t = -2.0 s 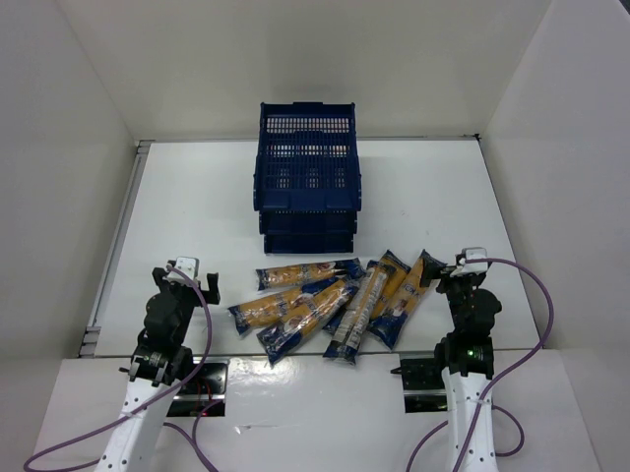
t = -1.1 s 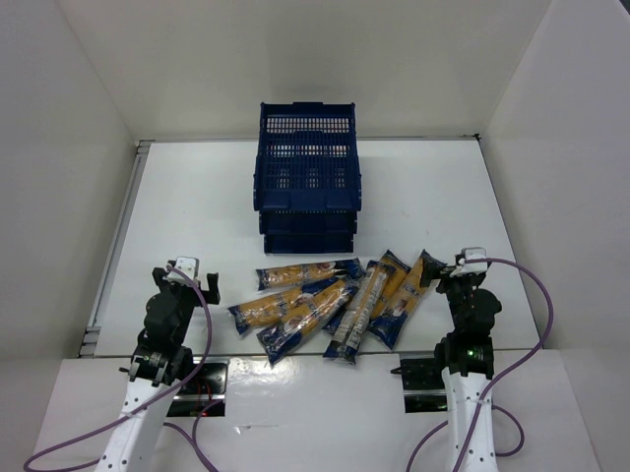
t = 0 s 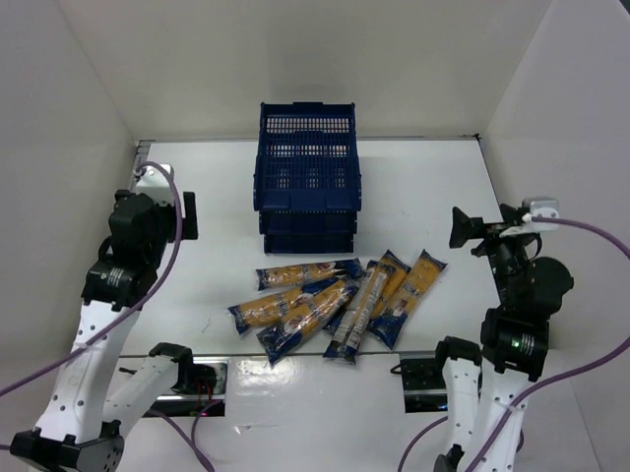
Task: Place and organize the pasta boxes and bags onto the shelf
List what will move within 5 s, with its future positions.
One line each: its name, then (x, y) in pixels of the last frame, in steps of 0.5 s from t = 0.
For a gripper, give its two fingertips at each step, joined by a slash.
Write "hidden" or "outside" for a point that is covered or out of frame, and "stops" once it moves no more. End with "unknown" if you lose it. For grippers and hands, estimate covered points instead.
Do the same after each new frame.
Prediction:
robot's left gripper: (149, 210)/(190, 211) (175, 231)/(212, 239) (178, 231)/(214, 241) (193, 232)/(226, 242) (208, 238)/(235, 256) (254, 265)/(266, 291) (268, 255)/(281, 282) (275, 263)/(286, 289) (277, 267)/(285, 291) (285, 275)/(289, 288) (281, 261)/(287, 274)
robot's right gripper: (456, 205)/(502, 203) (412, 234)/(443, 225) (403, 238)/(428, 232) (395, 221)/(423, 216) (391, 236)/(420, 221) (413, 234)/(447, 218) (417, 235)/(452, 219) (421, 234)/(456, 218) (422, 234)/(457, 219) stops

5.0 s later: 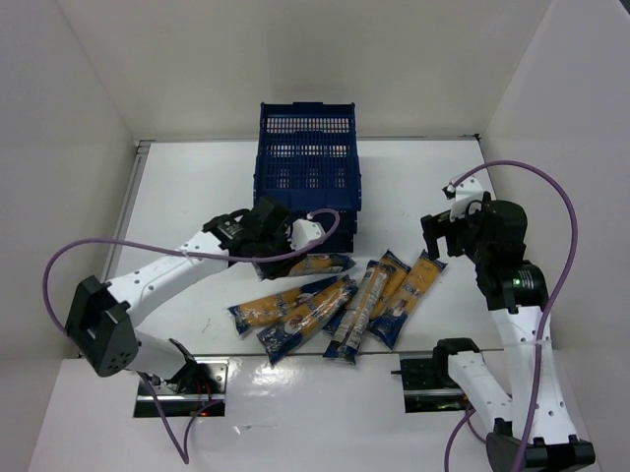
blue and yellow spaghetti bag: (303, 265) (282, 275) (278, 279) (279, 281) (280, 283) (281, 284) (282, 283) (281, 271) (279, 240) (293, 202) (297, 173)
robot's left gripper: (281, 261)/(287, 274) (268, 265)/(274, 278) (262, 273)/(266, 286) (255, 289)/(257, 299) (262, 276)/(268, 299) (273, 268)/(281, 295) (281, 279)/(284, 289) (274, 278)/(278, 290) (269, 242)/(275, 256) (287, 199)/(298, 209) (292, 170)/(306, 175)

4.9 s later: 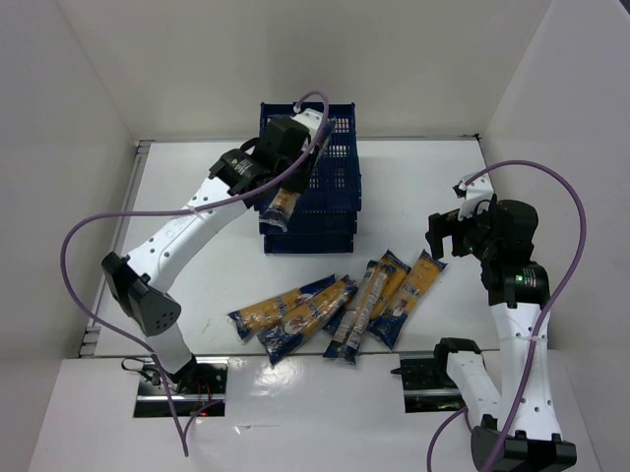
blue and yellow spaghetti bag: (298, 176) (286, 159) (277, 151) (278, 150) (281, 154) stops
robot's left gripper: (293, 173)/(307, 178) (281, 162)/(295, 165) (272, 154)/(286, 155) (273, 158)/(286, 158) (270, 156)/(293, 156) (247, 141)/(283, 141) (223, 185)/(255, 194) (219, 196)/(247, 208) (238, 177)/(265, 189) (241, 178)/(266, 188) (248, 181)/(265, 188)
robot's right gripper: (427, 234)/(464, 220) (428, 234)/(464, 220) (429, 233)/(466, 220) (430, 233)/(467, 220) (430, 233)/(467, 220) (430, 233)/(466, 220) (400, 225)/(429, 212) (372, 224)/(397, 207) (362, 203)/(386, 186) (356, 201)/(378, 185) (348, 201)/(368, 185)

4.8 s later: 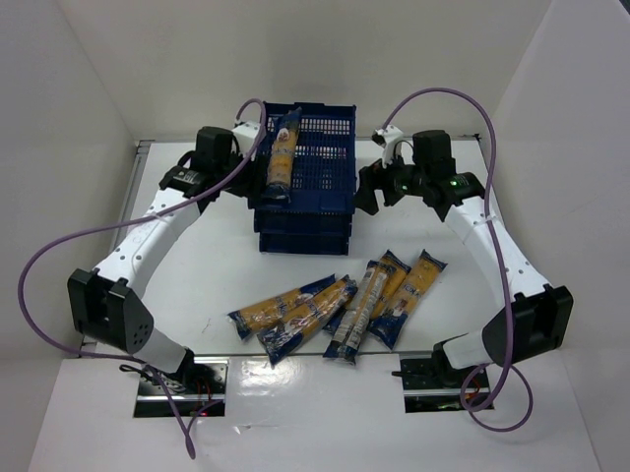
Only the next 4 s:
blue and yellow spaghetti bag: (282, 155) (282, 155) (284, 151) (286, 145) (286, 137) (287, 130) (288, 126) (291, 124) (293, 125)
blue tiered plastic shelf: (305, 177) (305, 177) (307, 172) (309, 166) (309, 159) (309, 153) stops
robot's left gripper: (245, 179)/(265, 187) (252, 181)/(264, 186) (255, 180)/(264, 183) (260, 173)/(269, 176) (261, 165)/(270, 167) (260, 156)/(269, 158) (262, 150)/(270, 152) (252, 147)/(279, 155) (223, 149)/(256, 159)
robot's right gripper: (351, 202)/(372, 185) (342, 201)/(359, 187) (352, 189)/(353, 189) (352, 185)/(356, 182) (350, 174)/(355, 172) (349, 167)/(354, 164) (349, 161)/(354, 159) (341, 167)/(370, 152) (374, 185)/(407, 168)

